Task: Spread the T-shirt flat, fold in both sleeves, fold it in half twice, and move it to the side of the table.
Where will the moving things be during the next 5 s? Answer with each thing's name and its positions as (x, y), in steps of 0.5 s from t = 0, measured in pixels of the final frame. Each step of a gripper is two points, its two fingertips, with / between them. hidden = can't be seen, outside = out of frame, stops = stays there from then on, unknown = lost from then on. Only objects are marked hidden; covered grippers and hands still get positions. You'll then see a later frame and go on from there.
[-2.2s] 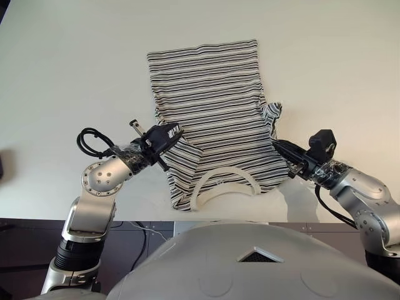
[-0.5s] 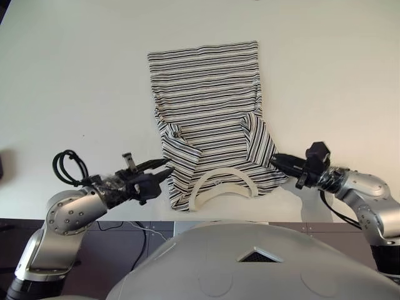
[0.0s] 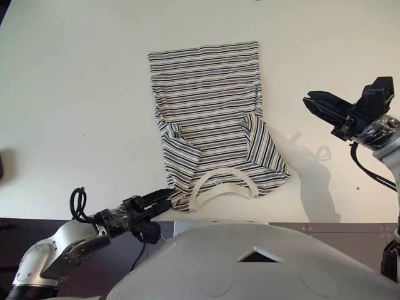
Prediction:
black and white striped T-shirt: (212, 125) (212, 125) (212, 125) (212, 125) (214, 125) (216, 125) (219, 127) (226, 131) (220, 110) (222, 109) (226, 110)
left gripper: (176, 190)/(173, 202) (184, 190)/(182, 201) (181, 194)/(181, 197) (180, 193)/(179, 196) (180, 191)/(179, 193) (180, 188)/(179, 190) (179, 182)/(178, 185) (173, 148)/(173, 153) (164, 73)/(166, 76) (168, 78)/(169, 81) (176, 96)/(177, 103)
right gripper: (303, 99)/(308, 93) (300, 109)/(305, 102) (308, 143)/(313, 131) (289, 175)/(289, 162) (283, 178)/(282, 169) (280, 174)/(279, 168) (286, 167)/(284, 163) (310, 137)/(305, 127) (274, 80)/(274, 73) (264, 88)/(268, 79) (267, 100)/(267, 89)

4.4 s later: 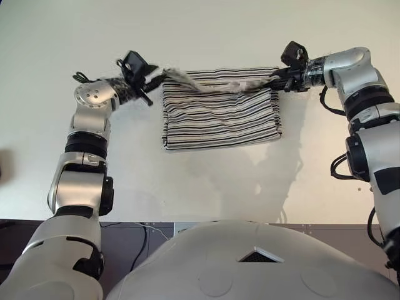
black and white striped T-shirt: (221, 109) (225, 110) (229, 110) (230, 118) (231, 122) stops
left gripper: (166, 74)/(168, 77) (174, 92)/(176, 99) (182, 110)/(184, 121) (189, 99)/(188, 113) (203, 121)/(203, 135) (203, 168)/(204, 180) (190, 168)/(190, 181) (198, 159)/(197, 172) (201, 161)/(200, 170) stops
right gripper: (263, 86)/(269, 77) (266, 97)/(267, 87) (269, 109)/(265, 97) (253, 141)/(245, 127) (260, 156)/(257, 139) (274, 162)/(274, 144) (278, 174)/(277, 158) (277, 172)/(277, 156) (276, 174)/(276, 159) (275, 175)/(274, 161) (271, 175)/(269, 162)

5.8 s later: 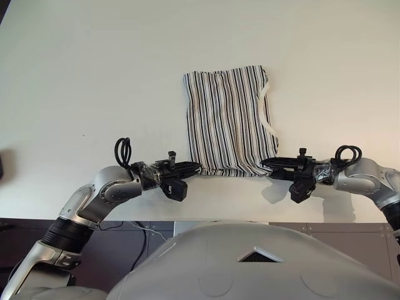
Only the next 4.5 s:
black and white striped T-shirt: (231, 122) (230, 131) (232, 135) (238, 133) (236, 131) (234, 130) (302, 87) (345, 83) (379, 92) (392, 96)
left gripper: (201, 164)/(201, 168) (200, 174)/(199, 178) (198, 167)/(197, 171) (195, 137)/(195, 141) (193, 114)/(195, 120) (179, 87)/(186, 97) (166, 63)/(176, 74) (166, 58)/(178, 66) (170, 58)/(182, 61) (172, 51)/(184, 52)
right gripper: (266, 173)/(261, 162) (277, 168)/(274, 161) (280, 141)/(280, 136) (273, 99)/(274, 92) (254, 102)/(255, 94) (231, 117)/(231, 107) (305, 97)/(305, 86) (308, 79)/(311, 71) (287, 63)/(294, 60) (283, 48)/(292, 47)

